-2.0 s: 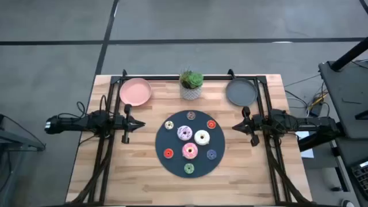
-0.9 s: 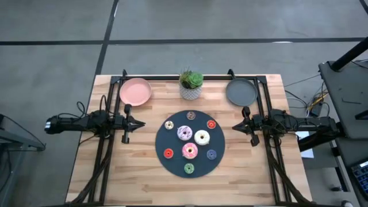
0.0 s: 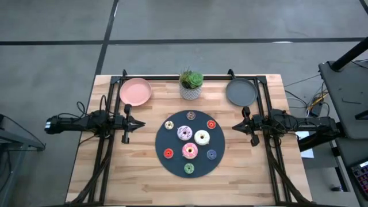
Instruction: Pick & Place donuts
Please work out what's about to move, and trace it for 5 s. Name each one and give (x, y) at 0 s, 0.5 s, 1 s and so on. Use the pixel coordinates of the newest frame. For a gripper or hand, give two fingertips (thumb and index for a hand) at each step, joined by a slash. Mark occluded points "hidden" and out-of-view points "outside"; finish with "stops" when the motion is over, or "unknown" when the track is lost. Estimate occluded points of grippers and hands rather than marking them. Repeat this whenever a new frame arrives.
robot's right gripper: (232, 128)/(232, 128) (232, 128)/(232, 128) (232, 128)/(232, 128) (232, 128)/(232, 128) (232, 128)/(232, 128) (232, 128)/(232, 128) (234, 122)/(234, 122) (234, 119)/(234, 119) (239, 116)/(239, 116) (256, 102)/(256, 102) (243, 102)/(243, 102)

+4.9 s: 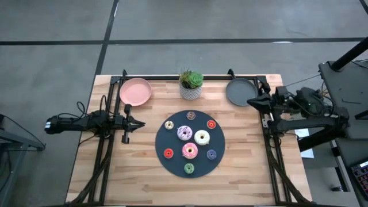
robot's right gripper: (246, 102)/(246, 102) (237, 103)/(237, 103) (229, 107)/(229, 107) (226, 114)/(226, 114) (222, 116)/(222, 116) (222, 119)/(221, 116) (218, 123)/(216, 113) (215, 124)/(211, 112) (214, 125)/(210, 114) (215, 127)/(211, 118) (215, 129)/(210, 120)

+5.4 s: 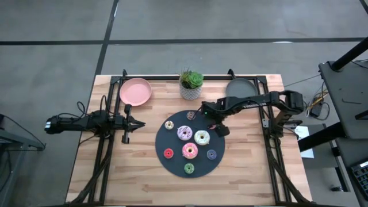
small red donut: (211, 124) (211, 124) (211, 124) (212, 123) (212, 119) (213, 117) hidden hidden hidden (236, 88) (236, 88)
robot's right gripper: (214, 129)/(209, 120) (213, 130)/(209, 121) (213, 130)/(209, 122) (212, 129)/(209, 123) (211, 127)/(209, 120) (216, 113)/(216, 106) (223, 100)/(224, 93) (227, 90)/(231, 85) (227, 90)/(232, 86) (229, 90)/(235, 87) (230, 90)/(236, 87)

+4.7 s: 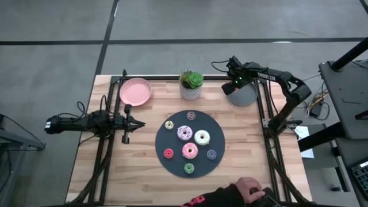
human hand: (264, 194)/(260, 190) (264, 195)/(260, 191) (264, 195)/(260, 191) (264, 195)/(260, 191) (264, 195)/(260, 191) (265, 194)/(261, 190) (266, 192)/(262, 189) (267, 191)/(263, 187) (271, 187)/(268, 183) (276, 183)/(273, 179) (275, 181)/(271, 177)
robot's right gripper: (230, 90)/(236, 87) (230, 91)/(236, 88) (230, 91)/(236, 89) (230, 91)/(235, 88) (229, 91)/(235, 88) (229, 92)/(235, 89) (229, 91)/(234, 88) (231, 89)/(236, 87) (233, 85)/(239, 83) (235, 84)/(241, 82) (236, 85)/(242, 83)

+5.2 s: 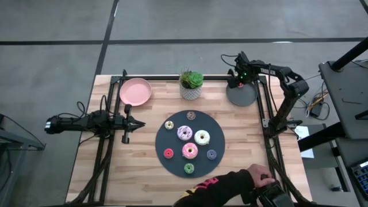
human hand: (274, 181)/(271, 177) (274, 181)/(271, 177) (277, 183)/(274, 178) (284, 194)/(280, 189) (288, 206)/(282, 201) outside outside outside outside outside outside
robot's right gripper: (235, 85)/(241, 83) (235, 85)/(241, 83) (234, 85)/(242, 82) (233, 78)/(241, 76) (225, 84)/(232, 79) (219, 102)/(223, 95) (215, 126)/(216, 117) (215, 144)/(214, 133) (217, 161)/(212, 150) (211, 165)/(207, 154) (214, 164)/(210, 153)

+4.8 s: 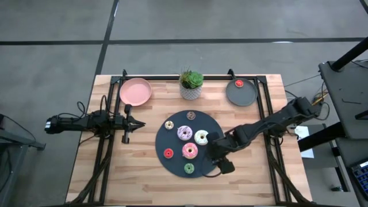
robot's right gripper: (213, 164)/(209, 154) (214, 162)/(210, 152) (215, 161)/(211, 150) (215, 162)/(209, 151) (215, 160)/(210, 150) (214, 159)/(209, 149) (213, 160)/(209, 150) (213, 160)/(209, 150) (213, 159)/(209, 151) (212, 158)/(209, 152) (209, 149)/(206, 143)

